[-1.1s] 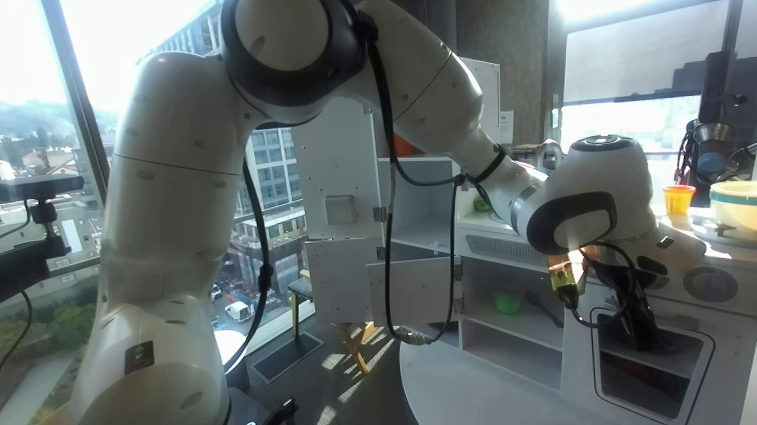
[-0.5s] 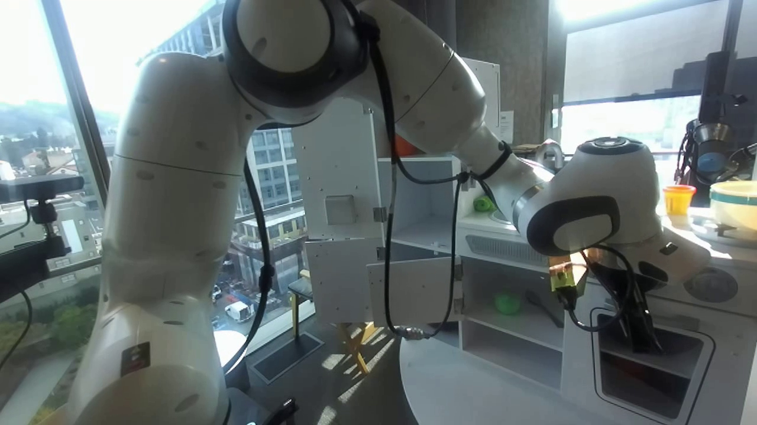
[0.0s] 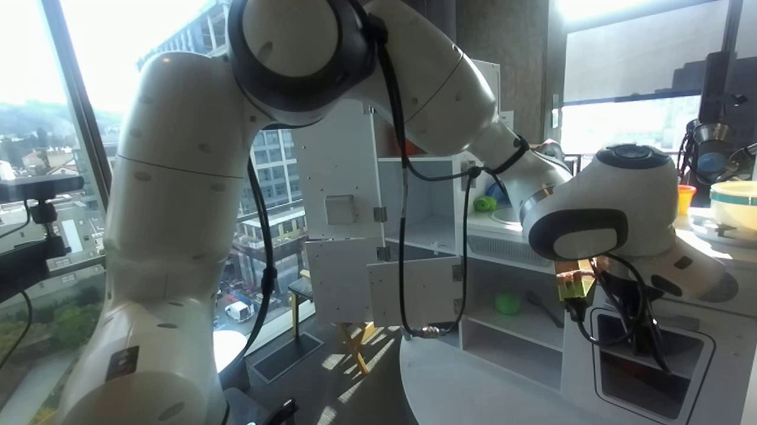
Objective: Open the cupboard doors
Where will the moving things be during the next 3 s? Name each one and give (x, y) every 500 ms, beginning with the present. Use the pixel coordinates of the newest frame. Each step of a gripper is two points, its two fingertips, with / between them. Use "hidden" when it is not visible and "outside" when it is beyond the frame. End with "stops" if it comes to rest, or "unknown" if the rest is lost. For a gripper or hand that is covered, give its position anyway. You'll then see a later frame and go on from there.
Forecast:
white cupboard door with window: (651, 365) (655, 372) (660, 380) (667, 388) (699, 397) (731, 406) (723, 400)
gripper: (643, 355)/(628, 311) (644, 358)/(631, 312) (652, 365)/(635, 321) (717, 404)/(687, 353) outside/(754, 358) outside/(753, 328) outside/(697, 337)

